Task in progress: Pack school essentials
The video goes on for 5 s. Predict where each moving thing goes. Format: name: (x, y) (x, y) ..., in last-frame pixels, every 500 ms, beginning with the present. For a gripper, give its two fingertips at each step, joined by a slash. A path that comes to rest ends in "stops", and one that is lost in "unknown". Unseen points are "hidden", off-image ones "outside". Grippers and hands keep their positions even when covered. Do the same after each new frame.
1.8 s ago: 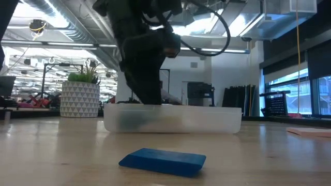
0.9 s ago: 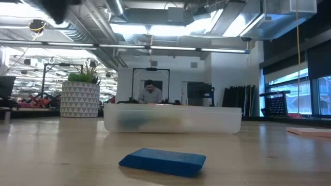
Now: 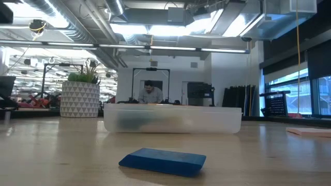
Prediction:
black pencil with red eraser cap: hidden hidden hidden hidden hidden hidden hidden hidden (10, 71) (68, 71) (143, 61)
robot's left gripper: outside outside outside outside outside outside outside outside (42, 79)/(40, 78) (124, 66)/(124, 66) (186, 45)/(186, 44)

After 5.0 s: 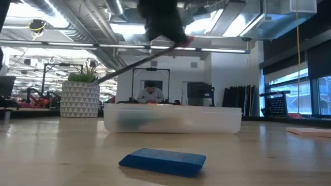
black pencil with red eraser cap: (143, 61) (154, 69) (165, 77) (168, 90) (170, 103) (171, 122) (171, 125) stops
robot's left gripper: (186, 45)/(186, 44) (211, 37)/(212, 37) (212, 57)/(212, 56) (210, 68)/(210, 67) (209, 74)/(209, 73) (207, 75)/(210, 73) (190, 62)/(193, 59) (163, 72)/(165, 71) (150, 78)/(152, 77) (147, 84)/(149, 83) (143, 104)/(146, 104)
robot's right gripper: outside outside outside outside outside outside outside outside outside outside outside/(212, 6)

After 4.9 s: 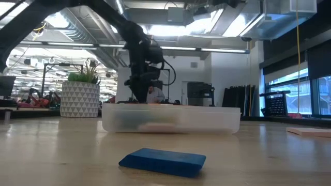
black pencil with orange eraser cap: hidden hidden hidden hidden hidden hidden hidden (171, 96) (178, 61) (179, 34) (174, 69)
robot's left gripper: (142, 101)/(145, 101) (148, 109)/(151, 108) (148, 113)/(150, 113) (148, 117)/(150, 118) (149, 118)/(150, 118) (148, 118)/(148, 118) (147, 105)/(147, 105) (150, 89)/(150, 89) (152, 55)/(153, 55) (141, 26)/(142, 25) (129, 60)/(130, 60)
robot's right gripper: outside/(213, 5) (212, 5)/(212, 11) (212, 8)/(212, 13) (212, 8)/(212, 13) (212, 8)/(212, 13) (212, 8)/(212, 13) (215, 9)/(215, 15) outside/(231, 4) outside outside outside

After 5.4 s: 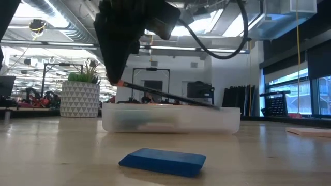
black pencil with orange eraser cap: (166, 95) (170, 100) (174, 119) (175, 123) stops
robot's left gripper: (115, 85)/(115, 84) (118, 91)/(118, 91) (126, 92)/(126, 90) (139, 56)/(141, 53) (156, 7)/(158, 2) outside outside outside stops
robot's right gripper: outside outside outside outside outside/(300, 8) outside/(292, 7) outside/(284, 7) outside/(284, 14) outside/(282, 13) outside/(286, 18) (310, 4)/(293, 33)

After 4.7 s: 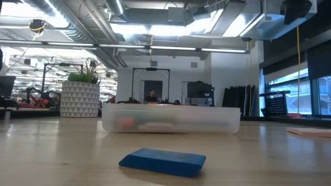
robot's right gripper: outside/(288, 22) (319, 36)/(299, 57) (299, 64)/(287, 81) (306, 73)/(292, 86) (320, 103)/(298, 104) (327, 119)/(302, 118) (329, 129)/(304, 126) (330, 128)/(304, 126) outside/(306, 132) outside/(306, 133) (330, 141)/(303, 134)

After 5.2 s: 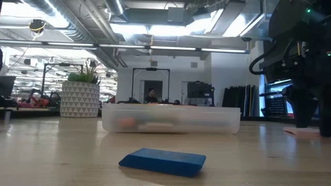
pink sticky note pad: (310, 132) (308, 128) (295, 108) (262, 68) (227, 62) (213, 82) (211, 94) (209, 97) (207, 99) (204, 101) (205, 102)
robot's right gripper: (327, 143)/(302, 135) (320, 142)/(301, 135) (307, 120)/(290, 119) (262, 69)/(248, 77) (221, 60)/(210, 69) (216, 90)/(203, 93) (212, 107)/(200, 107) (211, 107)/(199, 107) (209, 106)/(195, 106) (211, 104)/(197, 108) (213, 105)/(197, 108)

